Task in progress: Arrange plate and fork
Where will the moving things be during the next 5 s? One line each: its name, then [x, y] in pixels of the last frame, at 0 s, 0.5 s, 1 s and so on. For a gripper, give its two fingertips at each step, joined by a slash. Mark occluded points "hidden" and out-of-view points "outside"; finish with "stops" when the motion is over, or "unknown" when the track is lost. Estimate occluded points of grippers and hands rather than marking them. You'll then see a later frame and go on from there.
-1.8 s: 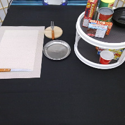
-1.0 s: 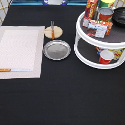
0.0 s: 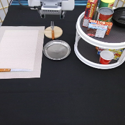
round metal plate: [57, 50] [57, 50] [57, 50] [57, 50] [57, 50] [55, 49] [53, 49] [49, 51] [43, 53] [36, 51] [29, 49]
gripper: [45, 17]/[60, 18] [44, 28]/[59, 28] [46, 38]/[60, 38] [48, 44]/[61, 44] [49, 48]/[62, 48] [47, 51]/[60, 50] [45, 52]/[57, 51] [41, 51]/[53, 52] [36, 50]/[48, 52] [28, 49]/[40, 52] [21, 47]/[32, 51]

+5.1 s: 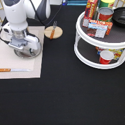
round metal plate: [28, 49] [22, 50] [17, 50] [14, 50] stops
gripper: [19, 47]/[31, 51] [13, 48]/[24, 53] [8, 50]/[20, 55] [4, 50]/[16, 54] [9, 49]/[23, 53] [17, 40]/[31, 42] [24, 32]/[37, 34] [33, 25]/[46, 26] [42, 22]/[55, 23] [45, 23]/[57, 24] [46, 27]/[58, 28]

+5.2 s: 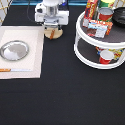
fork with wooden handle: [54, 30] [54, 30] [54, 30] [54, 31] [54, 31] [54, 29] [49, 25] [40, 24] [34, 23] [29, 23] [29, 23]
gripper: [47, 29]/[58, 30] [47, 30]/[59, 31] [47, 32]/[59, 33] [49, 33]/[58, 33] [52, 33]/[55, 33] [54, 32]/[56, 32] [46, 28]/[48, 28] [38, 27]/[40, 27] [30, 26]/[32, 26] [26, 24]/[27, 25] [25, 25]/[27, 26]

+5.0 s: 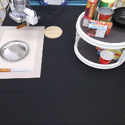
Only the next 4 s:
fork with wooden handle: [29, 23] [28, 24] [26, 26] [23, 27] [21, 29] [22, 30] [23, 32] [24, 32] [24, 32]
gripper: [25, 25]/[27, 26] [25, 26]/[26, 27] [23, 27]/[24, 29] [19, 28]/[19, 29] [17, 29]/[17, 30] [18, 31]/[17, 32] [20, 32]/[20, 33] [21, 32]/[20, 34] [19, 24]/[17, 30]

